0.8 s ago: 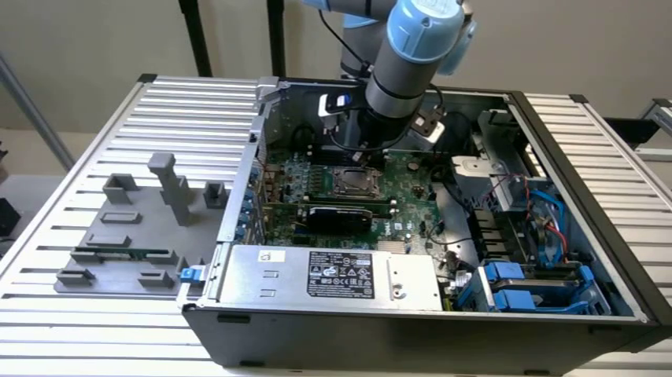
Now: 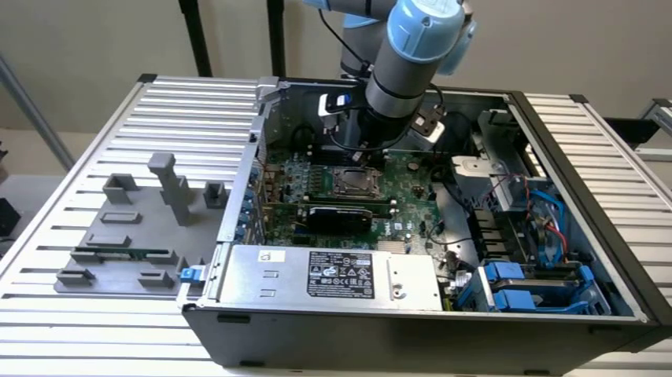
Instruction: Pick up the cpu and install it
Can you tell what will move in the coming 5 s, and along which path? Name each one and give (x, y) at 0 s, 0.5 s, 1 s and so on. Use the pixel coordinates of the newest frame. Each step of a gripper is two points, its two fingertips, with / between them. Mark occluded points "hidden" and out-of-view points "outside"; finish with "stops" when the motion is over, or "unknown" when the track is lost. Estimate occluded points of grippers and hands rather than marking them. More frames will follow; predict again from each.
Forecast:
gripper: (361, 167)/(361, 166) (361, 167)/(361, 166) (361, 167)/(361, 166) (362, 164)/(362, 164) (362, 167)/(362, 167) (360, 170)/(360, 170) (359, 173)/(359, 172) (358, 175)/(358, 174) (355, 176)/(355, 176) (351, 178)/(351, 177) (344, 179)/(344, 179)

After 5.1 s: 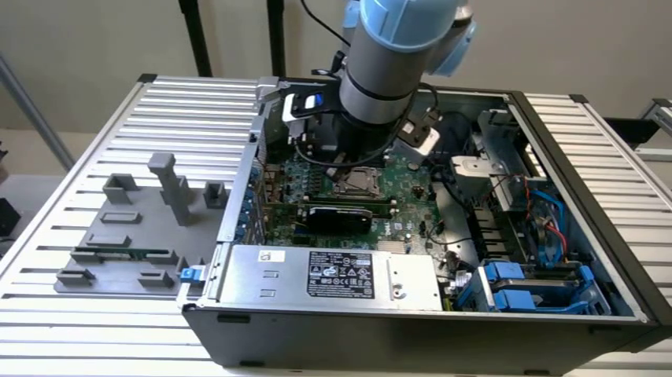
gripper: (343, 179)/(343, 179) (338, 181)/(338, 181) (337, 183)/(337, 183) (333, 185)/(334, 185) (330, 188)/(331, 188) (329, 191)/(330, 190) stops

